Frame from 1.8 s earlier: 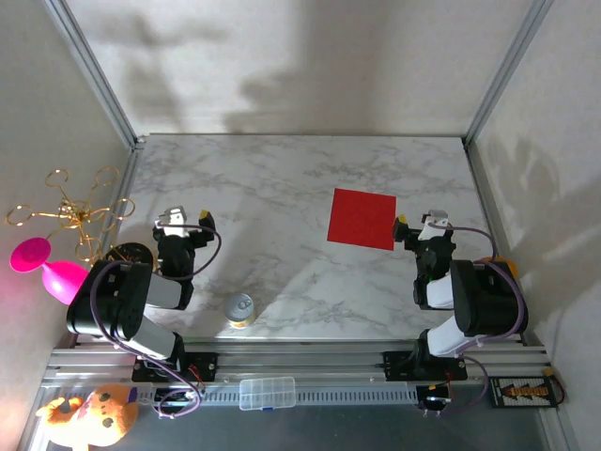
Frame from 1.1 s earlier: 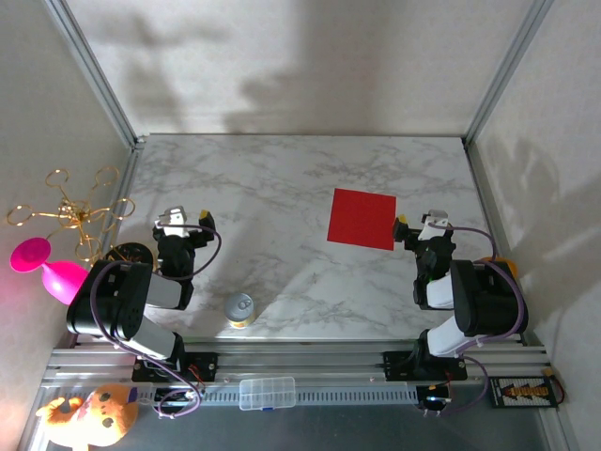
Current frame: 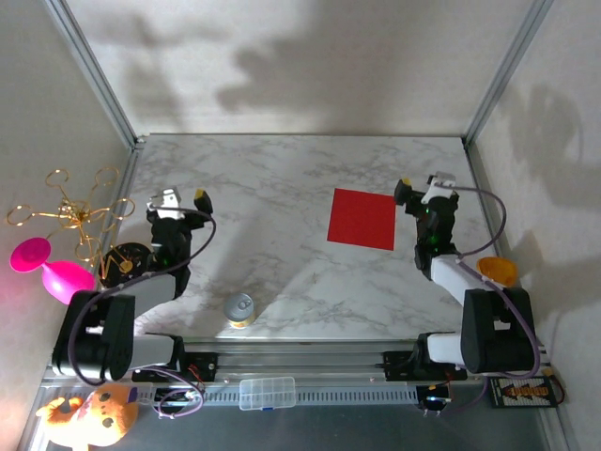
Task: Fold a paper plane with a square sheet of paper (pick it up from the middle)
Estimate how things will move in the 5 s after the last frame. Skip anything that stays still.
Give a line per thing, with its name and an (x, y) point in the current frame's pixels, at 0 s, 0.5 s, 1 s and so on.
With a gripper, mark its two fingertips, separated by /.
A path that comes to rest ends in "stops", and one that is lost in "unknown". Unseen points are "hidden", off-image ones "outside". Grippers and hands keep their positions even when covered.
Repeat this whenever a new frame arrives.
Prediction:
red square paper sheet: (362, 219) (362, 219) (362, 219) (345, 226) (325, 236) (305, 245) (305, 245) (305, 245) (304, 245) (302, 245) (318, 233)
robot's left gripper: (165, 199)/(198, 191) (199, 187)/(226, 172) (226, 200)/(250, 185) (228, 204)/(252, 189) (229, 209)/(252, 193) (251, 218)/(280, 206) (288, 236)/(318, 234) (293, 238)/(320, 237) (292, 243)/(319, 242) (292, 244)/(315, 243) (312, 235)/(318, 234)
robot's right gripper: (407, 181)/(439, 188) (381, 182)/(406, 196) (364, 198)/(385, 210) (350, 210)/(371, 222) (301, 231)/(322, 242) (343, 197)/(369, 211) (369, 214)/(397, 229) stops

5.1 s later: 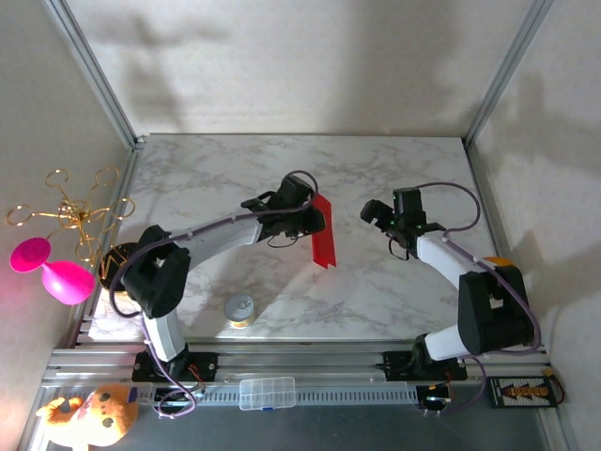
red square paper sheet: (322, 230) (312, 241) (307, 245) stops
robot's left gripper: (316, 226)/(322, 225) (306, 238)/(311, 236) (298, 241)/(303, 240) (296, 245)/(300, 244) (284, 242)/(300, 237) (286, 246)/(298, 243) stops
robot's right gripper: (369, 212)/(394, 228) (348, 214)/(361, 221) (320, 234)/(324, 236) (312, 244)/(314, 244) (313, 245)/(314, 245) (309, 243)/(315, 245) (327, 220)/(336, 225) (328, 226)/(337, 231) (327, 226)/(336, 230) (319, 233)/(323, 235) (314, 237)/(315, 237)

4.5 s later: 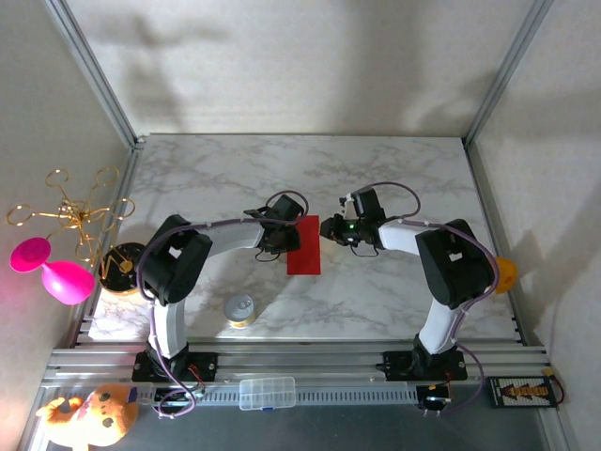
robot's left gripper: (284, 247)/(294, 245) (284, 247)/(294, 245) (283, 247)/(294, 245) (282, 242)/(293, 239) (299, 226)/(305, 223) (300, 239)/(305, 238) (295, 241)/(300, 240) (275, 236)/(280, 235) (298, 242)/(302, 241) (287, 251)/(290, 250) (293, 245)/(296, 244)
robot's right gripper: (320, 233)/(324, 235) (314, 237)/(315, 237) (315, 243)/(316, 243) stops

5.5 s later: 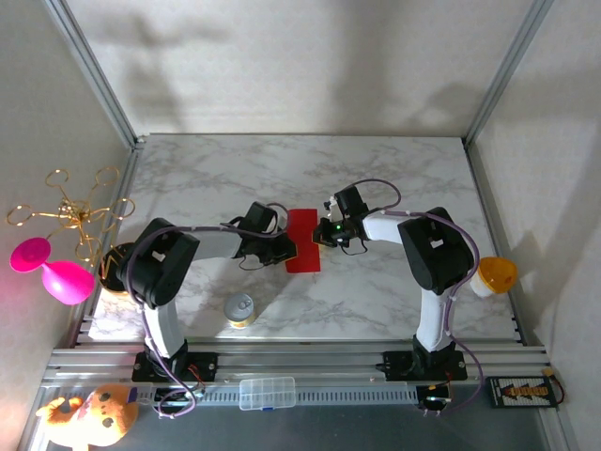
robot's left gripper: (292, 257)/(295, 256) (285, 256)/(288, 255) (290, 262)/(292, 261) (294, 255)/(297, 254) (292, 269)/(295, 268) (286, 248)/(289, 247) (296, 233)/(299, 232) (282, 228)/(285, 227) (297, 217)/(299, 216) (293, 222)/(296, 221) (277, 213)/(279, 212)

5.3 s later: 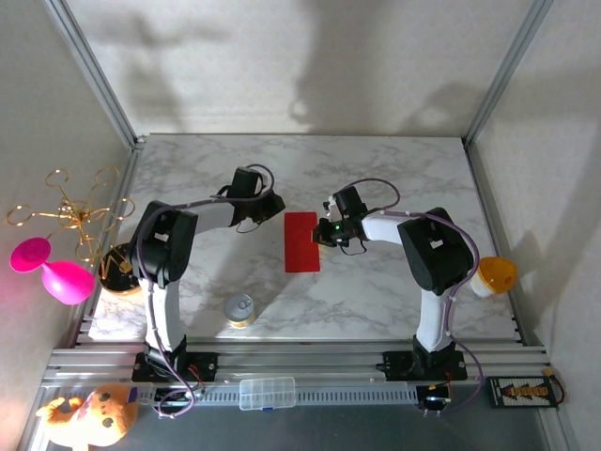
robot's left gripper: (282, 209)/(284, 207) (291, 215)/(293, 214) (271, 207)/(274, 206) (286, 215)/(288, 214) (286, 222)/(287, 221) (286, 222)/(286, 221) (285, 221)/(286, 221) (285, 221)/(286, 221) (281, 209)/(289, 204) (260, 219)/(272, 210) (280, 226)/(289, 219)
robot's right gripper: (316, 245)/(317, 245) (316, 245)/(317, 245) (316, 243)/(316, 243) (315, 239)/(316, 239) (316, 236)/(317, 236) (287, 246)/(287, 246) (290, 252)/(290, 252) (298, 271)/(298, 271) (307, 241)/(310, 242) (306, 236)/(313, 237) (308, 234)/(316, 239)

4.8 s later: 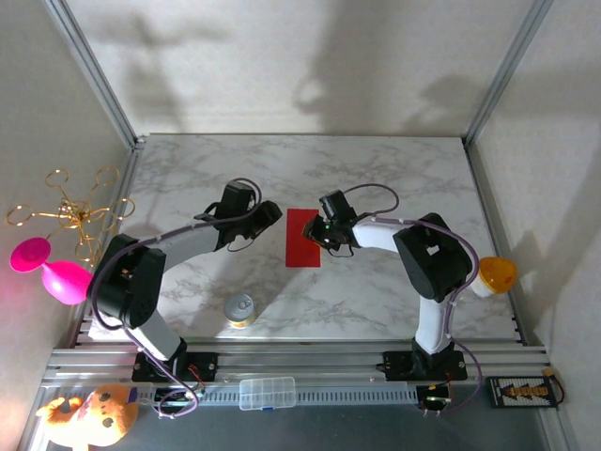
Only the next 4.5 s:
robot's left gripper: (267, 224)/(278, 214) (297, 227)/(303, 223) (294, 234)/(297, 232) (294, 234)/(296, 232) (293, 234)/(296, 232) (293, 234)/(295, 232) (293, 234)/(295, 232) (294, 234)/(296, 232) (294, 226)/(299, 223) (293, 228)/(297, 226)
robot's right gripper: (306, 236)/(313, 240) (323, 223)/(333, 231) (325, 246)/(336, 253) (318, 256)/(328, 262) (316, 260)/(325, 265) (315, 261)/(321, 265) (312, 256)/(316, 259) (316, 260)/(317, 261) (321, 262)/(321, 262) (321, 262)/(321, 262)

